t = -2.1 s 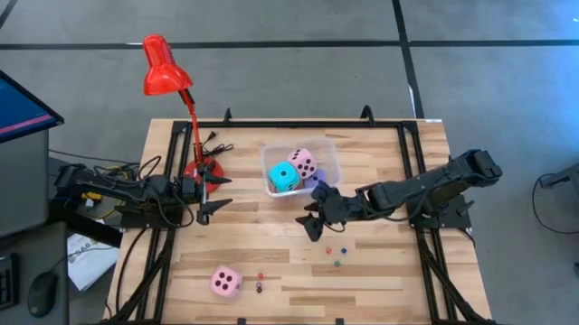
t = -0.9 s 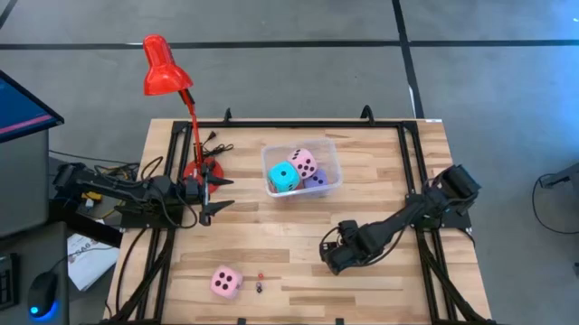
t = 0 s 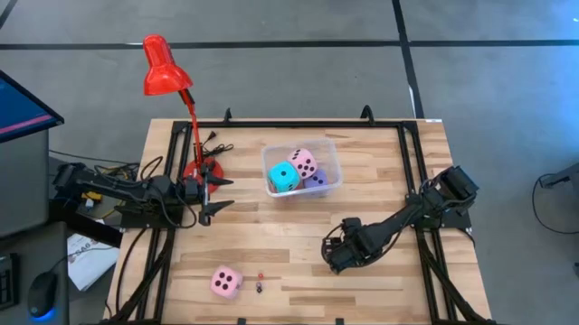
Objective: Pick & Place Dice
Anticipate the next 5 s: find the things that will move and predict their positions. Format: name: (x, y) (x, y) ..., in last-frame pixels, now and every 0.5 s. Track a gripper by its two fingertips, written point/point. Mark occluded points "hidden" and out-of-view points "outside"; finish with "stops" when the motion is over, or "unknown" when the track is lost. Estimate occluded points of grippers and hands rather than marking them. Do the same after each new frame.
robot's right gripper: (338, 247)/(353, 247) (336, 249)/(351, 249) (337, 249)/(352, 249) (337, 250)/(352, 250) (342, 251)/(351, 250) (344, 251)/(349, 250) (347, 248)/(351, 248) (343, 226)/(347, 226) (335, 200)/(339, 199) (320, 179)/(324, 177) (323, 158)/(329, 156)

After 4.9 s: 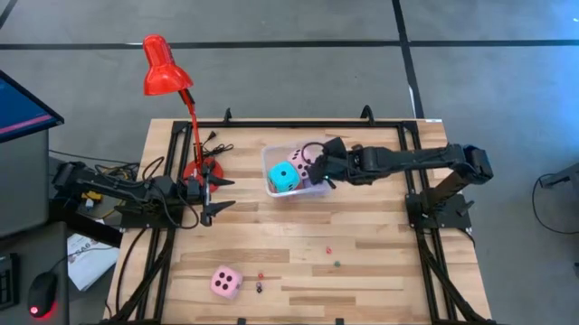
robot's right gripper: (323, 160)/(328, 157) (323, 159)/(329, 156) (319, 173)/(325, 170) (318, 198)/(323, 194) (319, 210)/(324, 205) (312, 211)/(317, 206) (307, 211)/(311, 206) (306, 212)/(311, 208) (310, 233)/(312, 232) (319, 247)/(319, 247) (324, 254)/(324, 254)

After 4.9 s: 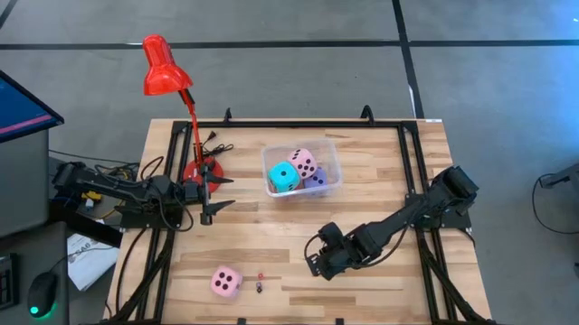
robot's right gripper: (323, 255)/(323, 255) (323, 250)/(327, 248) (321, 248)/(332, 244) (325, 252)/(336, 248) (323, 250)/(335, 247) (325, 252)/(336, 248) (324, 253)/(331, 251) stops

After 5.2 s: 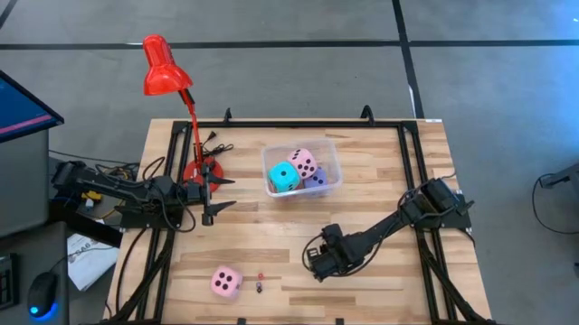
robot's right gripper: (328, 252)/(330, 251) (318, 244)/(321, 243) (323, 197)/(326, 196) (320, 171)/(324, 170) (318, 165)/(326, 163) (311, 170)/(323, 166) (313, 179)/(323, 175) (313, 183)/(324, 179) (310, 182)/(320, 177) (307, 183)/(317, 177) (304, 179)/(312, 174)

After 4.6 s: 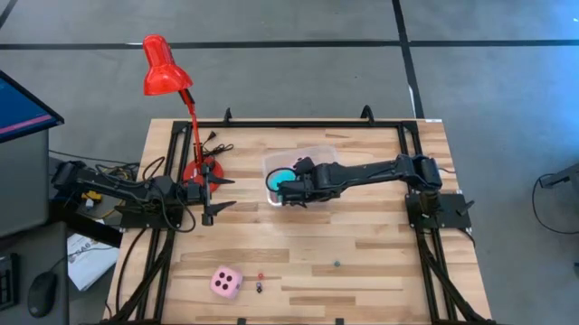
robot's right gripper: (306, 182)/(316, 177) (304, 181)/(312, 176) (314, 179)/(324, 173) (317, 177)/(325, 172) (315, 178)/(323, 175) (316, 176)/(322, 173) (321, 174)/(325, 172) (322, 175)/(325, 172) (322, 171)/(326, 169) (327, 171)/(329, 170) (329, 166)/(331, 164)

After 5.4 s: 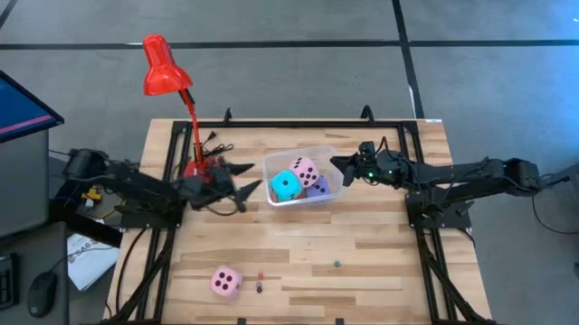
robot's left gripper: (255, 165)/(261, 179) (293, 166)/(297, 183) (317, 173)/(319, 191) (320, 174)/(322, 191) (318, 168)/(321, 185) (326, 170)/(327, 188) (326, 168)/(327, 186) (325, 169)/(327, 187) (326, 170)/(327, 188) (321, 169)/(322, 187) (303, 177)/(303, 196)
robot's right gripper: (330, 160)/(332, 158) (326, 165)/(327, 164) (326, 167)/(327, 166) (325, 168)/(328, 165) (325, 174)/(327, 169) (324, 172)/(326, 167) (324, 173)/(327, 168) (320, 173)/(323, 169) (320, 169)/(323, 165) (327, 176)/(326, 170) (346, 189)/(343, 183)

